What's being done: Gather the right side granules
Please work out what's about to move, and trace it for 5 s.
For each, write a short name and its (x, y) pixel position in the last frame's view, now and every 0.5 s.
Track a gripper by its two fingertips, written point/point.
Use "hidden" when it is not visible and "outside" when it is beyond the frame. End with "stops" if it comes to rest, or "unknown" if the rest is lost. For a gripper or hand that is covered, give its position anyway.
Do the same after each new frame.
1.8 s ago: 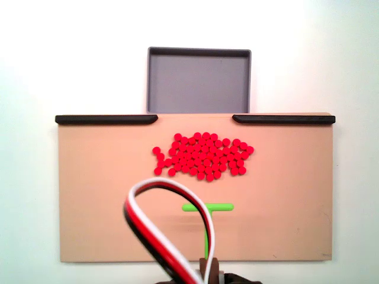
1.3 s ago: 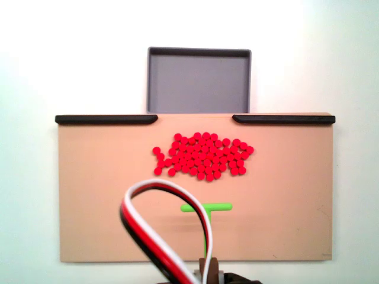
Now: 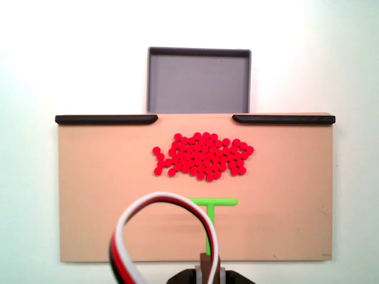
green T-shaped pusher with brown handle: (210, 239) (213, 235) (236, 241) (267, 243) (298, 244) (312, 225) (321, 201) (309, 187) (300, 184) (291, 181) (288, 178)
robot gripper: (198, 266)/(222, 268) (207, 264)/(231, 261) (241, 273)/(262, 261) (279, 271)/(295, 255) (317, 266)/(328, 248) (334, 247)/(343, 227) (343, 224)/(351, 203) (329, 207)/(336, 187) (320, 203)/(327, 183) (311, 199)/(317, 179) (309, 196)/(315, 177)

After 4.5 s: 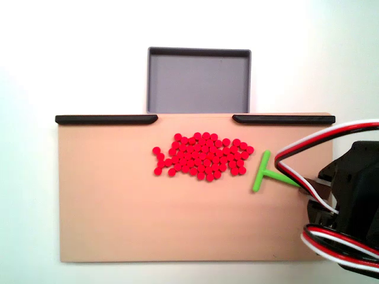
green T-shaped pusher with brown handle: (291, 181) (288, 178) (287, 175) (288, 173) (288, 171) (284, 169) (278, 167) (271, 166) (267, 165) (282, 166) (270, 168)
robot gripper: (311, 199)/(317, 179) (309, 196)/(315, 177) (308, 192)/(314, 173) (309, 189)/(314, 170) (308, 188)/(314, 169) (303, 185)/(309, 166) (298, 183)/(303, 164) (290, 181)/(294, 162) (286, 180)/(290, 161) (301, 182)/(306, 162) (284, 196)/(298, 177)

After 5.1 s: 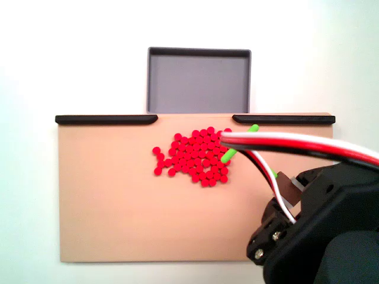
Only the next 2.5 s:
green T-shaped pusher with brown handle: (266, 169) (212, 177) (201, 182) (196, 203) (197, 201) (198, 198)
robot gripper: (278, 199)/(295, 180) (203, 203)/(227, 200) (189, 206)/(214, 206) (184, 227)/(208, 227) (185, 225)/(209, 225) (186, 222)/(210, 222)

